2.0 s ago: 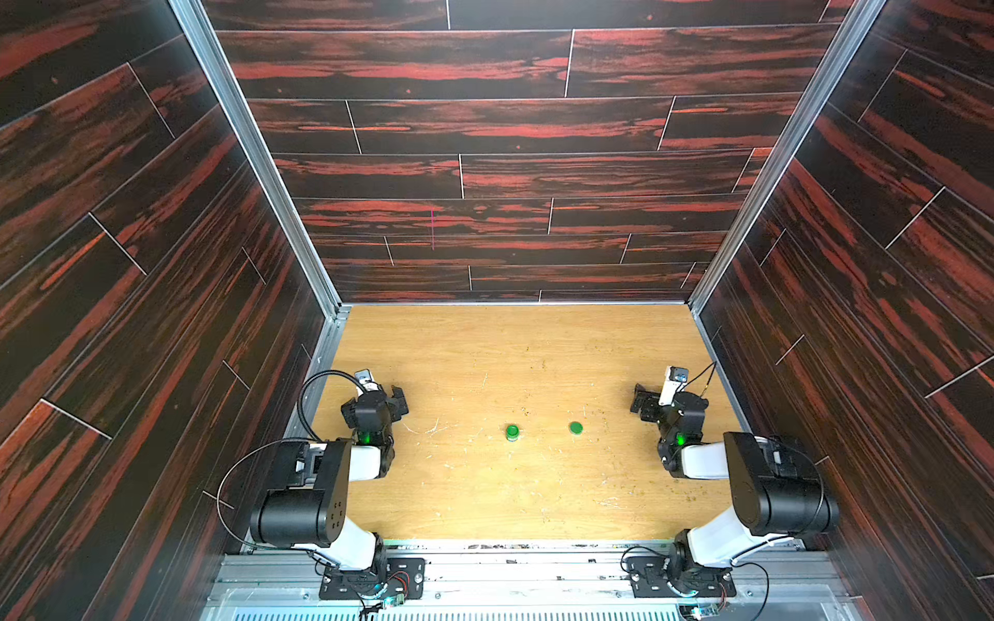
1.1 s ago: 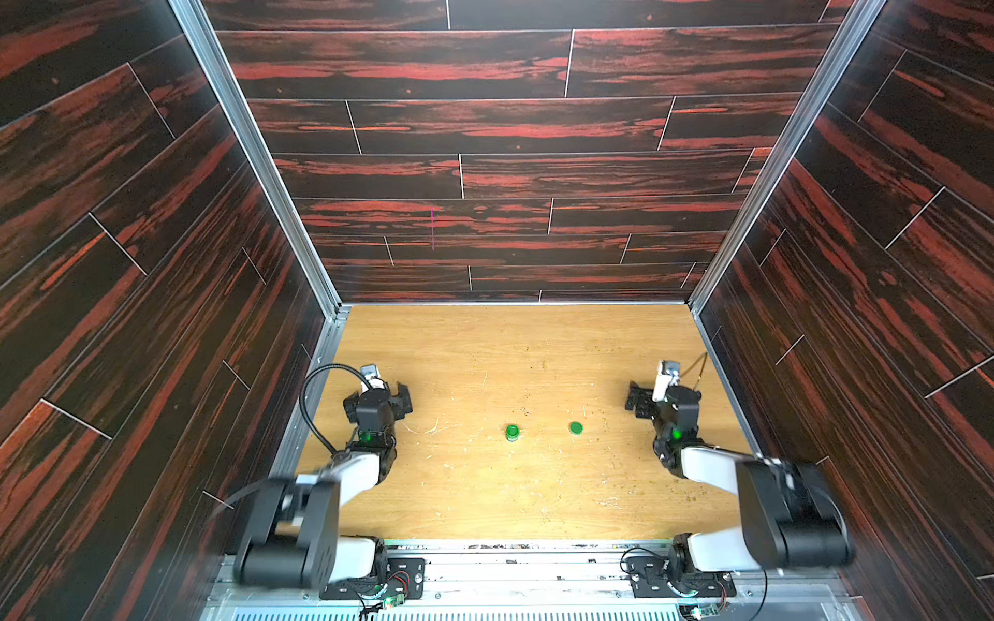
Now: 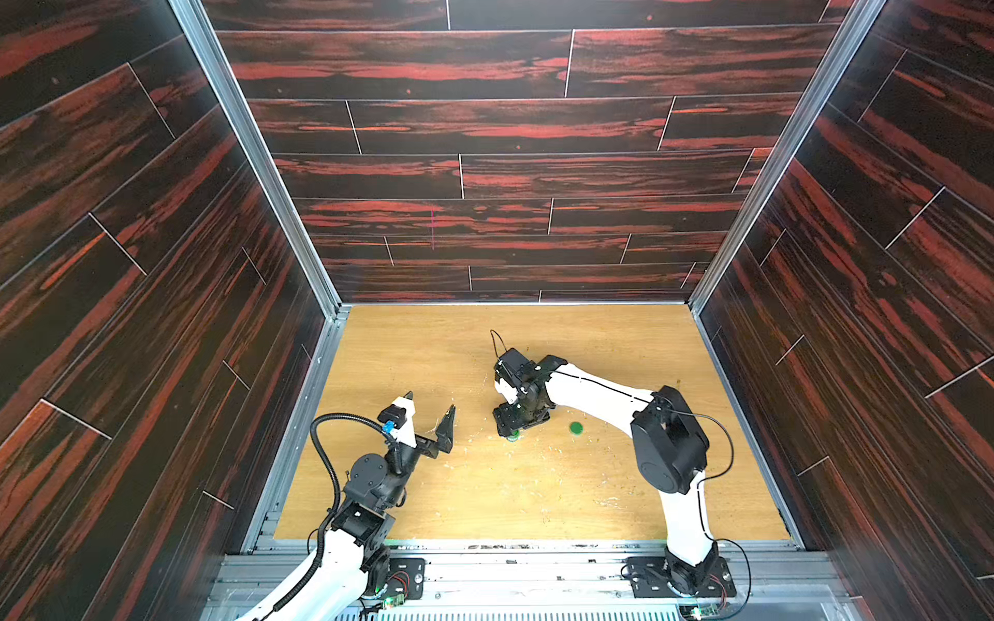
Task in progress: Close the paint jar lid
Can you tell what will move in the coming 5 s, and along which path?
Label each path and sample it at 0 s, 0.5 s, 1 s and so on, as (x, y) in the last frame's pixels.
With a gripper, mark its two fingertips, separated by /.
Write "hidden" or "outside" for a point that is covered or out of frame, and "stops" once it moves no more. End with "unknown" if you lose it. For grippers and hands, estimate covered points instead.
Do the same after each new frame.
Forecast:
robot's left gripper: (413, 394)/(453, 407) (406, 400)/(447, 412) (404, 401)/(446, 412) (405, 401)/(446, 413) (438, 404)/(473, 424) (494, 415)/(520, 450) (503, 416)/(527, 450) (508, 418)/(526, 444) stops
robot's right gripper: (501, 432)/(526, 423) (505, 438)/(525, 429) (507, 436)/(519, 431) (510, 438)/(520, 433) (521, 425)/(530, 421) (524, 425)/(533, 421) (516, 427)/(525, 424) (514, 433)/(523, 429) stops

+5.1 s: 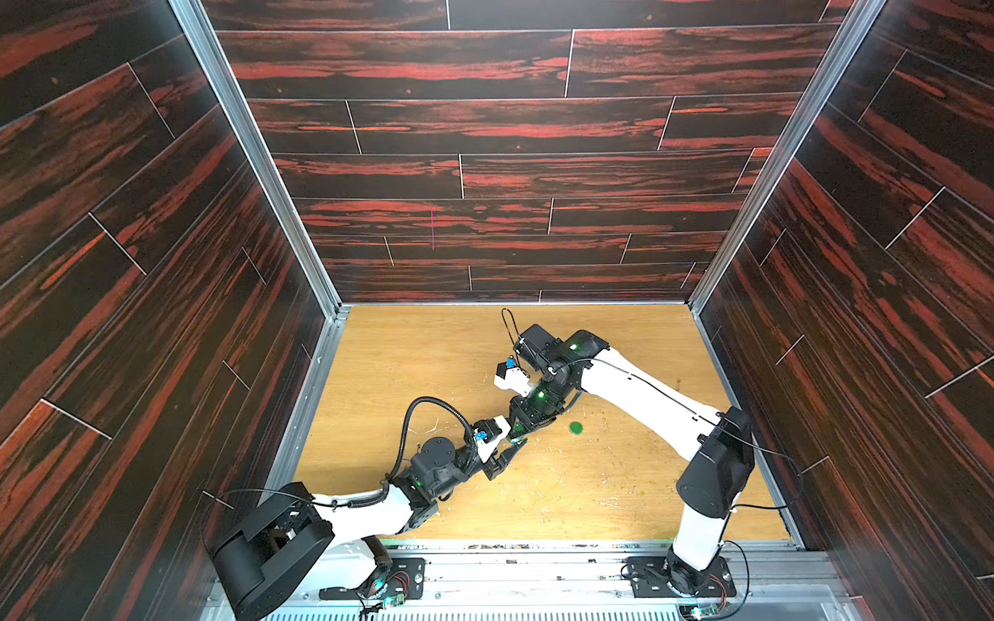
green paint jar: (516, 433) (516, 433) (513, 433) (508, 425) stops
green jar lid: (576, 427) (576, 427) (576, 427) (576, 427) (576, 427) (576, 427) (576, 427) (576, 427) (576, 424) (547, 394) (527, 407)
robot's left gripper: (512, 420)/(526, 440) (513, 424)/(524, 438) (511, 423)/(521, 437) (506, 418)/(517, 431) stops
robot's right gripper: (511, 436)/(519, 432) (510, 435)/(519, 432) (507, 430)/(529, 422) (575, 395)/(602, 393) (566, 425)/(591, 422) (567, 431)/(589, 428) (568, 432)/(586, 430) (569, 431)/(583, 429) (573, 428)/(585, 426) (542, 400)/(554, 395) (521, 413)/(532, 407)

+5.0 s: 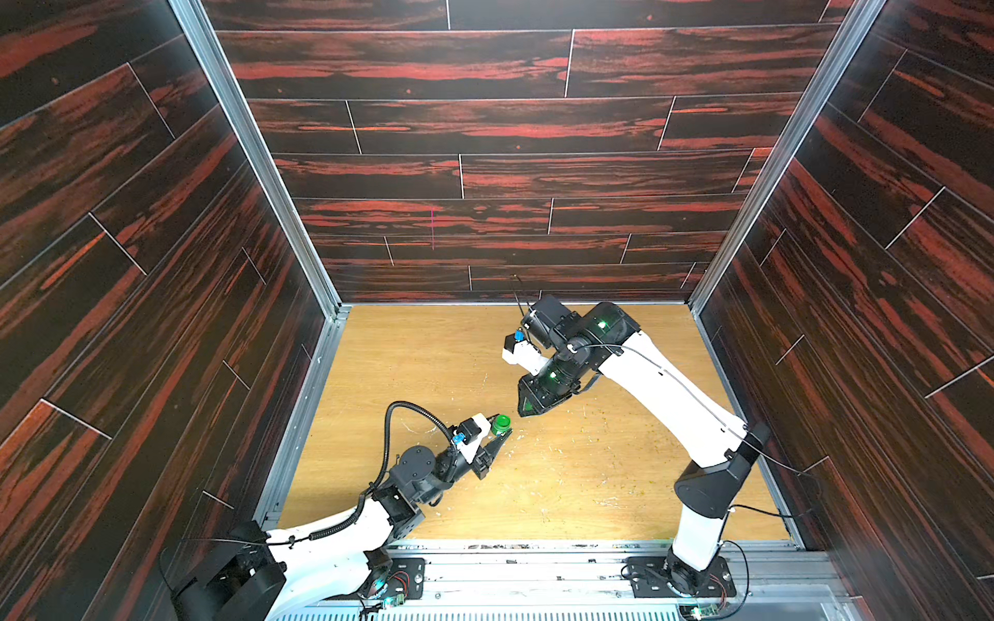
green jar lid: (527, 407) (510, 414) (506, 418) stops
robot's right gripper: (521, 413)/(532, 407) (506, 421)/(517, 414) (503, 425)/(514, 418) (500, 426)/(511, 418) (500, 427)/(511, 419) (499, 426)/(511, 418) (498, 427)/(510, 419) (496, 428)/(509, 420) (494, 430)/(508, 420) (490, 429)/(510, 416) (491, 417)/(513, 403)

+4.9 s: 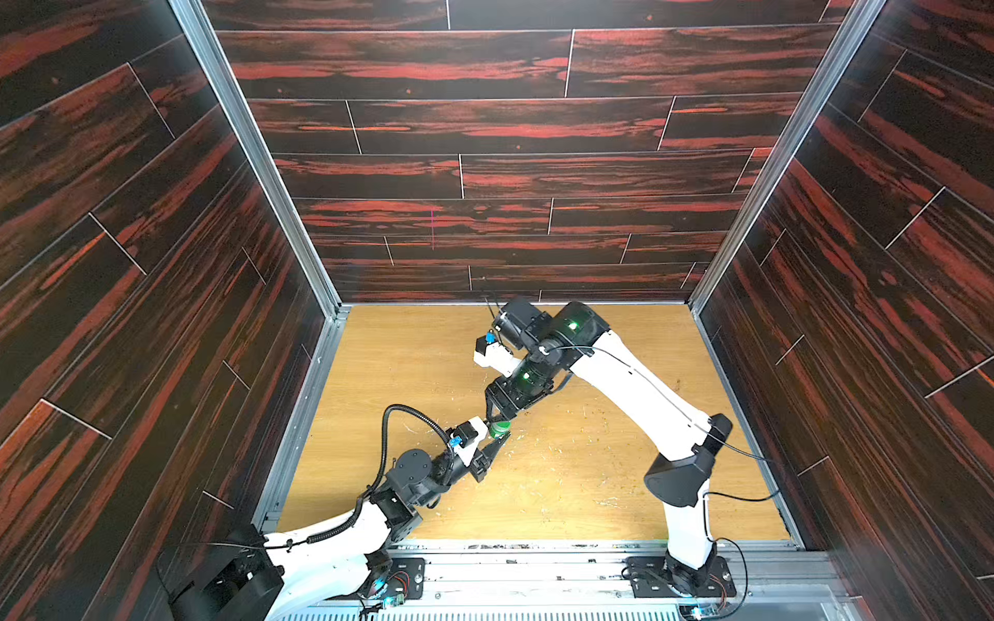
robot's right gripper: (490, 419)/(512, 405) (505, 403)/(528, 397) (514, 405)/(526, 414) (517, 399)/(515, 412) (514, 406)/(509, 423) (497, 414)/(492, 433) (491, 413)/(486, 428) (490, 416)/(487, 426) stops

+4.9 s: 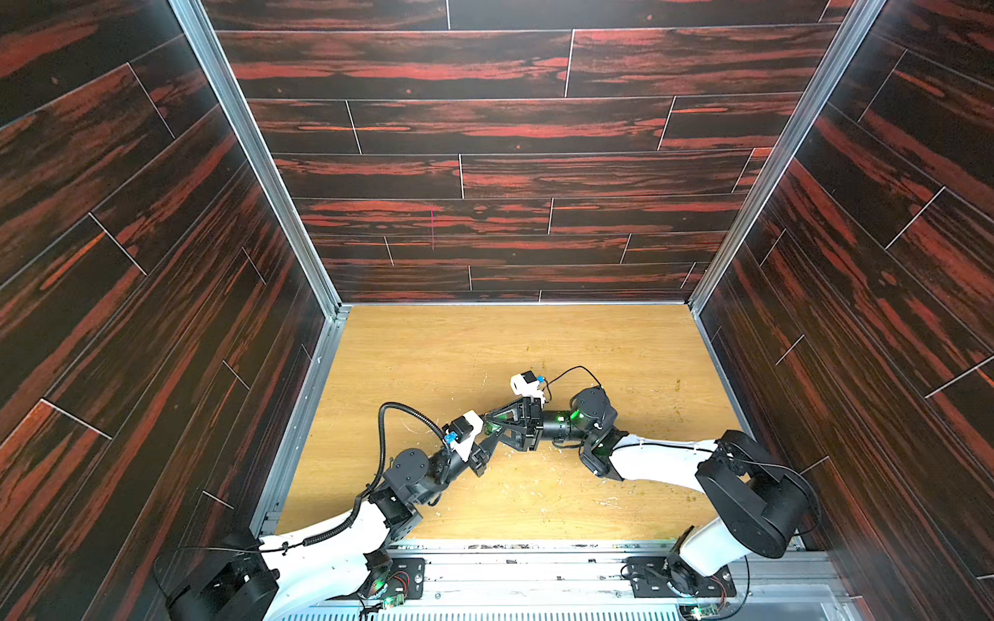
robot's right gripper: (485, 418)/(484, 431) (485, 420)/(485, 429) (486, 421)/(486, 430) (489, 421)/(497, 434) (506, 413)/(525, 408) (518, 437)/(531, 418) (509, 443)/(518, 422) (503, 438)/(512, 418) (504, 434)/(508, 422) stops

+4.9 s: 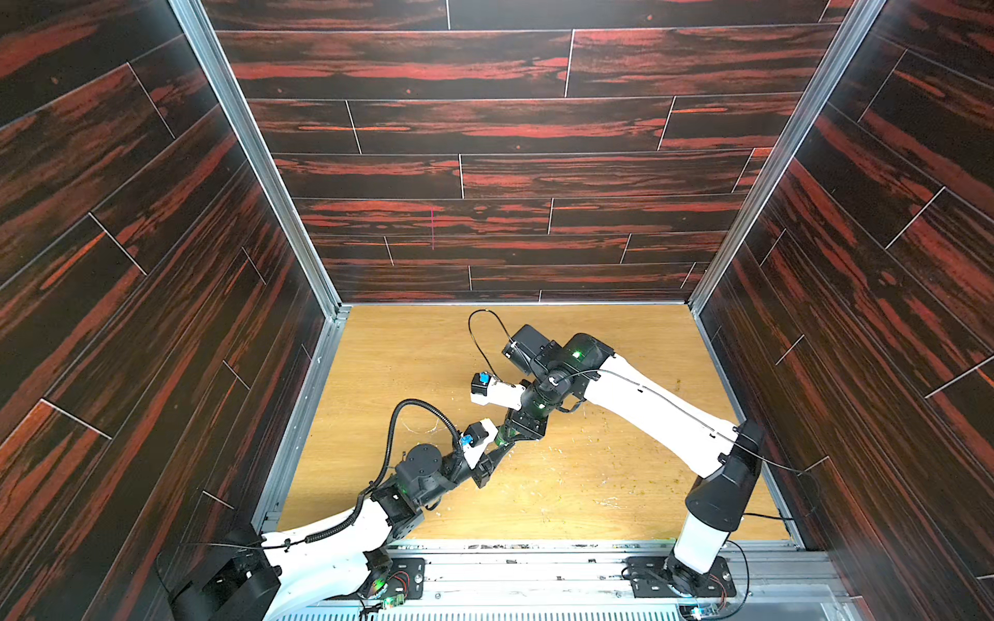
green paint jar: (505, 436) (503, 435) (499, 432) (497, 429) (496, 427) (493, 424) (492, 421) (492, 417) (502, 411) (511, 407) (514, 404)
green jar lid: (505, 433) (503, 432) (499, 428) (497, 425) (496, 423) (493, 420) (492, 418) (494, 414) (503, 408) (512, 404) (514, 401)
robot's left gripper: (503, 428)/(513, 441) (501, 427)/(512, 440) (494, 424)/(505, 436) (492, 422)/(503, 435) (493, 419)/(504, 432) (491, 415)/(503, 428) (490, 414)/(502, 427) (491, 410)/(503, 422) (499, 405)/(511, 417) (510, 397)/(522, 408) (512, 392)/(524, 404)
robot's right gripper: (505, 440)/(509, 427) (503, 439)/(507, 427) (495, 435)/(501, 425) (492, 434)/(500, 423) (487, 436)/(500, 421) (491, 432)/(506, 415) (509, 410)/(520, 408) (511, 409)/(513, 419) (507, 395)/(504, 407) (506, 396)/(504, 408) (512, 393)/(510, 402)

